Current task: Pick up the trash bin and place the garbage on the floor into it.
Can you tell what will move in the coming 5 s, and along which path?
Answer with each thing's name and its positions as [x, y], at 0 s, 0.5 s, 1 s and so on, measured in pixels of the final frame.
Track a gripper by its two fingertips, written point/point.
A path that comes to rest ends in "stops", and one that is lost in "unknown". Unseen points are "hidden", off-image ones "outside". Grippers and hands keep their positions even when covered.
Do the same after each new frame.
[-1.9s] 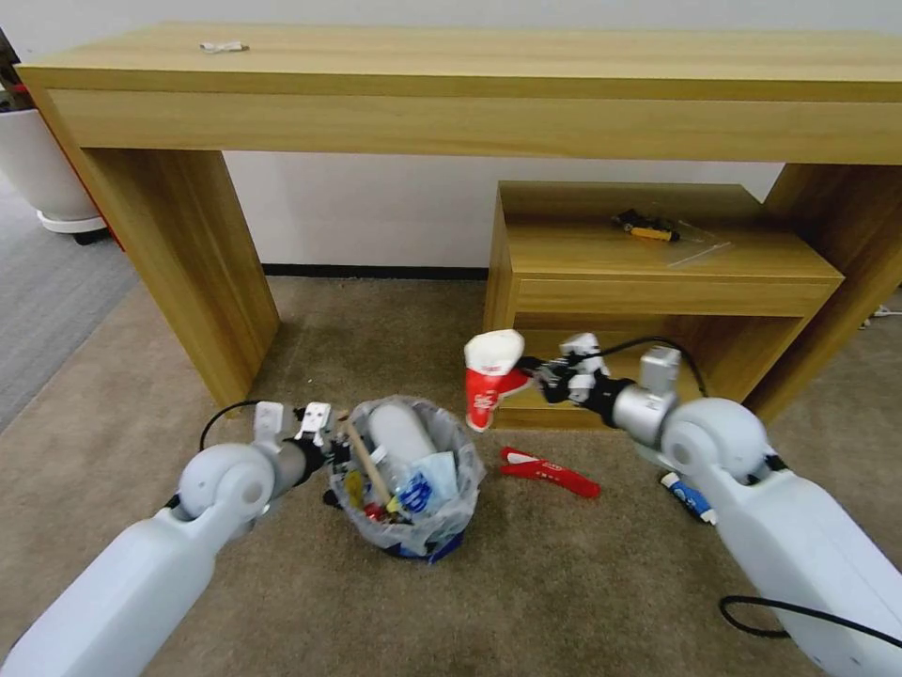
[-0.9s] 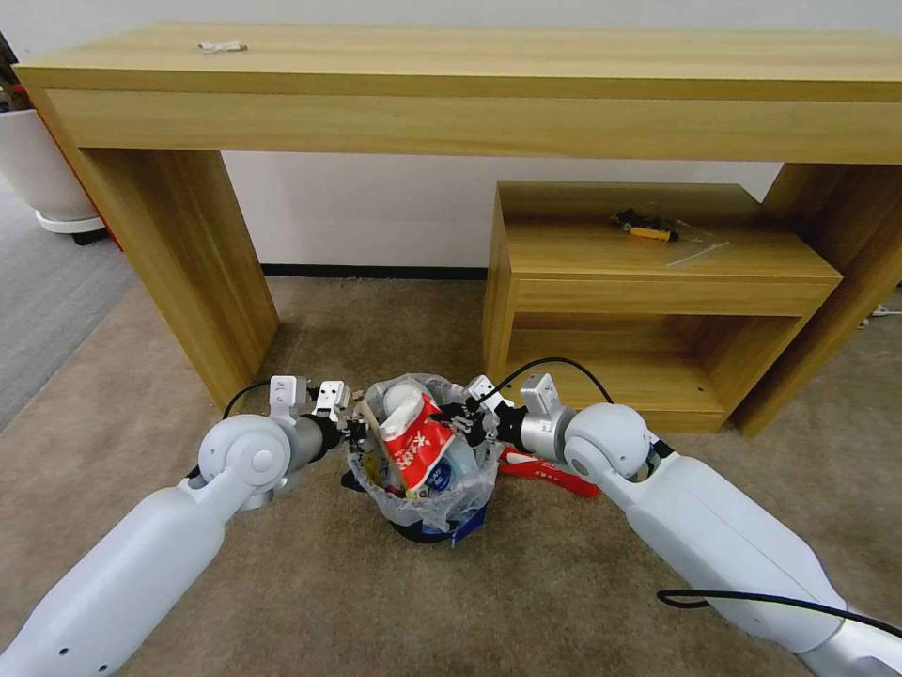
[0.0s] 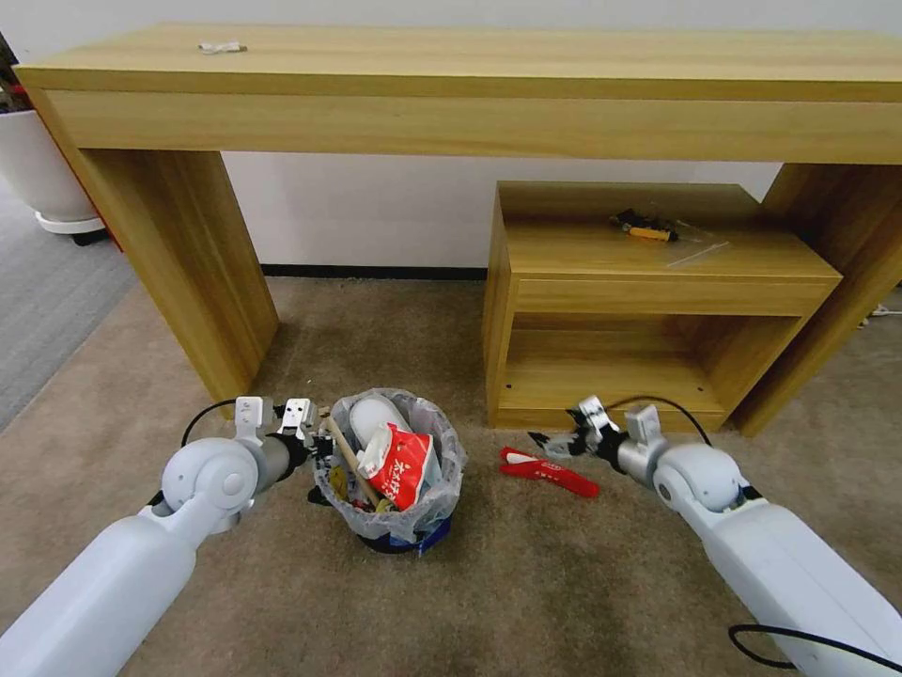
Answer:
trash bin with plastic liner: [390, 471] [375, 470] [372, 465] [371, 463] [374, 461] [380, 463] [384, 467] stops
red paper cup: [396, 465] [381, 464] [379, 460] [377, 457] [380, 456] [387, 459] [391, 463] [393, 464] stops
red chopstick wrapper: [547, 472] [547, 472] [547, 472] [547, 472] [547, 472] [547, 473] [551, 491] [556, 519] stops
blue paper cup: hidden hidden [698, 495] [698, 495] [698, 495] [698, 496] [710, 515] [726, 544] stops
robot's left gripper: [343, 438]/[344, 438] [330, 437]/[331, 437] [326, 434]/[326, 434] [325, 432]/[325, 432] [328, 431]/[328, 431] [334, 432]/[334, 432] [335, 433]/[336, 433] [337, 433]/[337, 433] stops
robot's right gripper: [564, 406]/[525, 429] [597, 423]/[559, 444] [609, 434]/[571, 456] [620, 427]/[579, 449] [660, 441]/[612, 458] [698, 453]/[641, 463] [698, 453]/[641, 463] [639, 497]/[595, 527] [601, 496]/[569, 528] [575, 505]/[551, 542] [571, 513]/[555, 532]

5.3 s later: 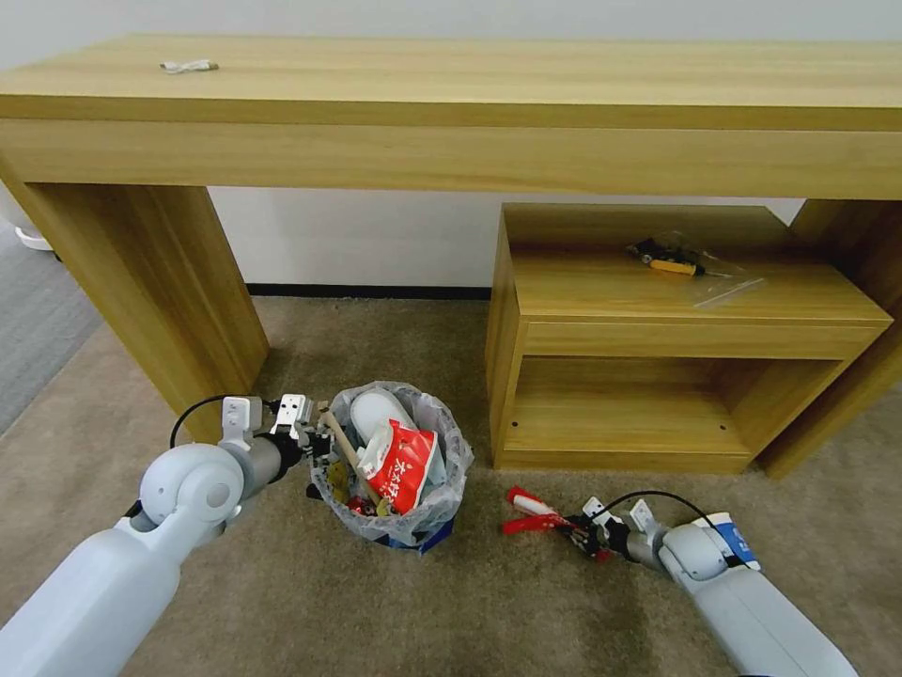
trash bin with plastic liner: [390, 465] [390, 465] [388, 468] [405, 476] [431, 483] [440, 482] [433, 477] [426, 475] [416, 474] [402, 473] [405, 473]
red paper cup: [399, 464] [399, 464] [396, 467] [412, 473] [437, 480] [446, 480] [438, 476] [431, 476] [421, 475] [405, 473] [408, 474]
red chopstick wrapper: [555, 523] [552, 512] [531, 428] [490, 380] [436, 377] [407, 400] [410, 410] [410, 413] [408, 416] [399, 422] [402, 422]
blue paper cup: [727, 546] [727, 546] [724, 546] hidden hidden [723, 546] [723, 546] [723, 546] [723, 546] [719, 546] [698, 547]
robot's left gripper: [343, 430]/[344, 430] [344, 431]/[344, 431] [338, 433]/[339, 433] [351, 440]/[351, 440] [392, 444]/[392, 444] [398, 441]/[398, 441] [388, 436]/[388, 436] [375, 433]/[375, 433] [376, 432]/[376, 433] [353, 431]/[353, 431] [355, 432]/[356, 432]
robot's right gripper: [565, 521]/[558, 529] [561, 512]/[561, 512] [544, 443]/[544, 443] [503, 372]/[502, 372] [439, 386]/[439, 386] [420, 414]/[420, 414] [431, 420]/[419, 432] [456, 399]/[419, 434] [457, 394]/[414, 433] [527, 392]/[478, 426] [619, 424]/[564, 449]

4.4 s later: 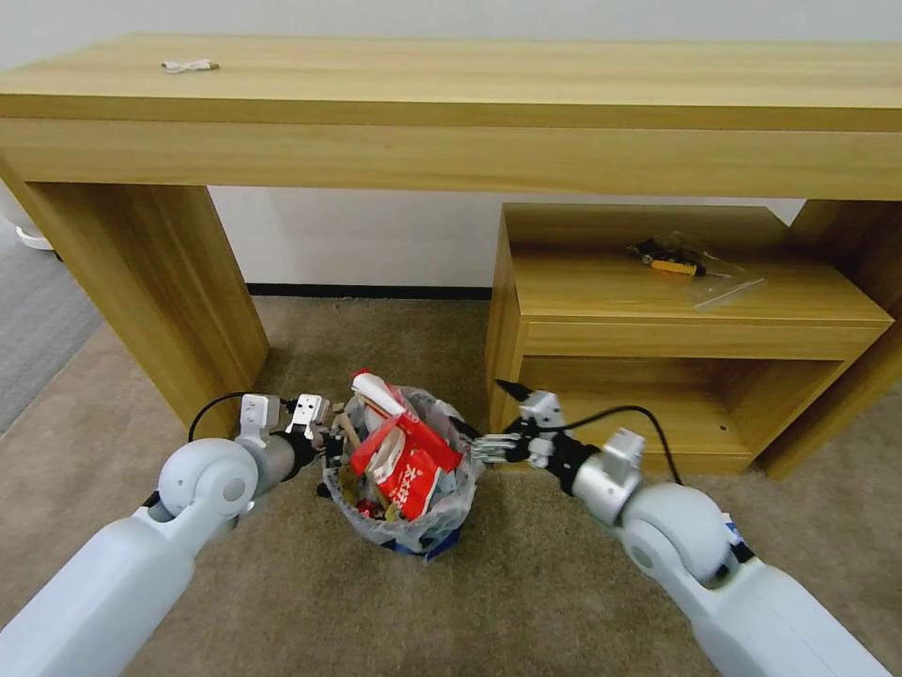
blue paper cup: [723, 546] [702, 547] [681, 548] [626, 547] [597, 547] [584, 547] [584, 547] [582, 547] [584, 549] [586, 550] [577, 552]
robot's right gripper: [504, 384]/[457, 420] [608, 420]/[553, 446] [636, 425]/[581, 448] [647, 434]/[592, 455] [672, 487]/[623, 497] [639, 535]/[600, 544] [627, 537]/[590, 545] [610, 526]/[575, 533] [625, 530]/[587, 535] [609, 534]/[572, 539] [590, 536]/[570, 540]

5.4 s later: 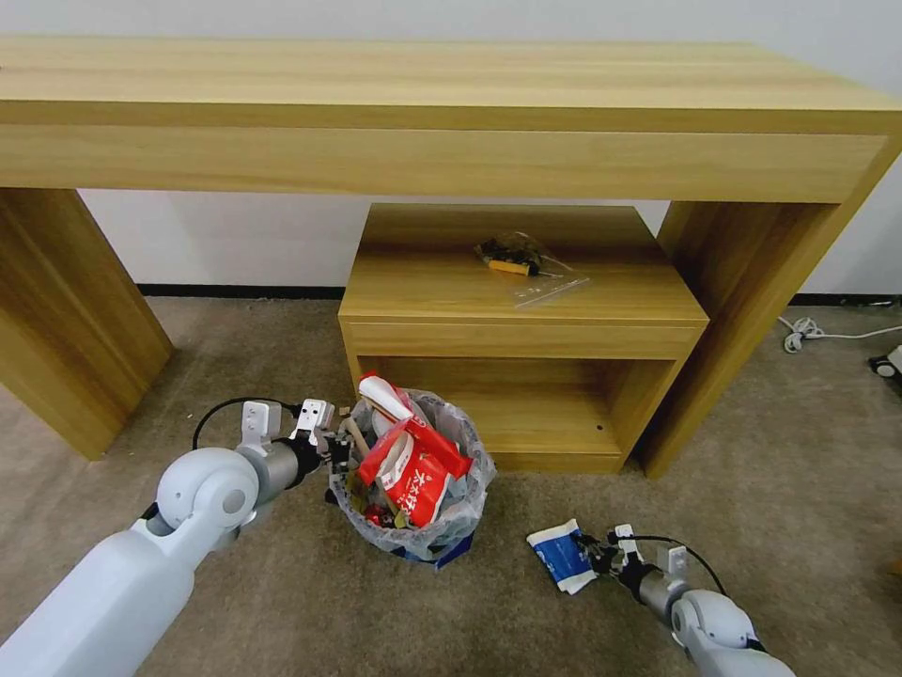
trash bin with plastic liner: [411, 477] [411, 474] [419, 479] [426, 481] [433, 482] [438, 483] [435, 482] [412, 480] [353, 489] [315, 494] [310, 502]
red paper cup: [414, 478] [414, 475] [420, 479] [428, 485] [436, 492] [443, 497] [440, 493] [417, 488] [361, 493] [323, 496] [320, 502]
red chopstick wrapper: [410, 429] [410, 426] [416, 429] [421, 433] [426, 437] [429, 439] [425, 436] [404, 433] [343, 446] [302, 455] [299, 464]
blue paper cup: [564, 556] [574, 530] [561, 435] [524, 429] [482, 444] [448, 458] [446, 466] [423, 481] [365, 487] [327, 490] [324, 496]
robot's left gripper: [365, 436]/[365, 436] [365, 434]/[366, 434] [371, 437]/[371, 437] [388, 436]/[389, 436] [392, 436]/[392, 436] [394, 437]/[394, 437] [394, 438]/[394, 438] [371, 437]/[371, 437] [313, 442]/[313, 442] [263, 467]/[263, 467] [262, 476]/[262, 475]
robot's right gripper: [577, 536]/[573, 537] [581, 508]/[581, 508] [572, 412]/[572, 412] [504, 369]/[504, 369] [456, 415]/[456, 415] [460, 429]/[459, 429] [472, 404]/[451, 419] [511, 376]/[467, 405] [626, 407]/[572, 429] [655, 429]/[598, 443] [646, 429]/[591, 442]

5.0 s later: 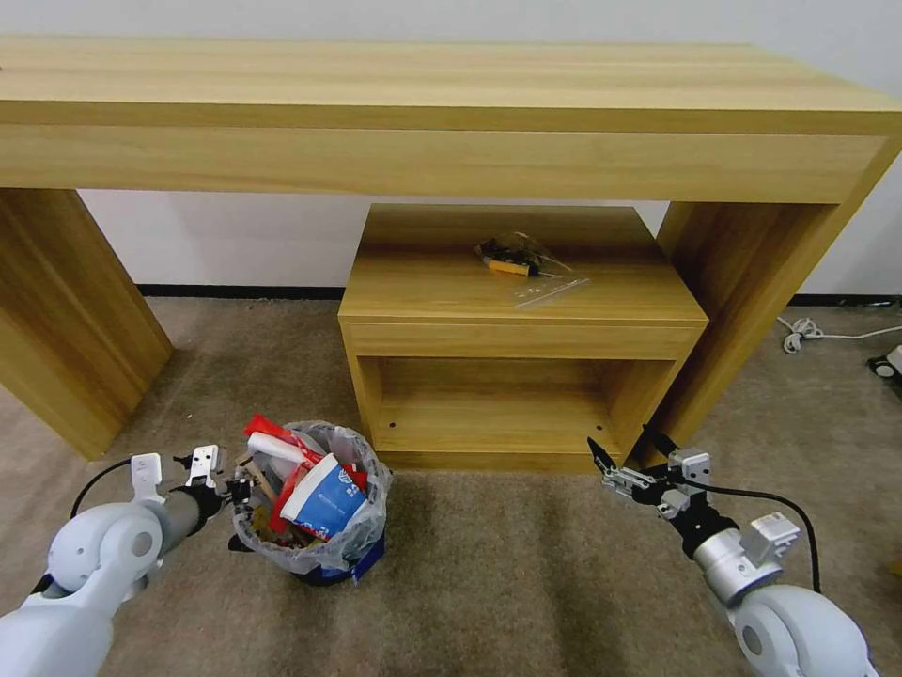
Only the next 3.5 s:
red chopstick wrapper: [299, 464] [303, 463] [306, 451] [308, 442] stops
robot's left gripper: [262, 476]/[262, 475] [267, 477]/[267, 477] [262, 478]/[280, 476] [247, 458]/[291, 452] [240, 453]/[286, 455] [205, 446]/[254, 447] [144, 421]/[212, 415] [184, 441]/[251, 432]
robot's right gripper: [646, 429]/[591, 442] [645, 426]/[589, 439] [642, 426]/[587, 440] [638, 429]/[583, 443] [639, 428]/[584, 441] [641, 429]/[585, 443] [691, 436]/[620, 443] [724, 462]/[643, 464]

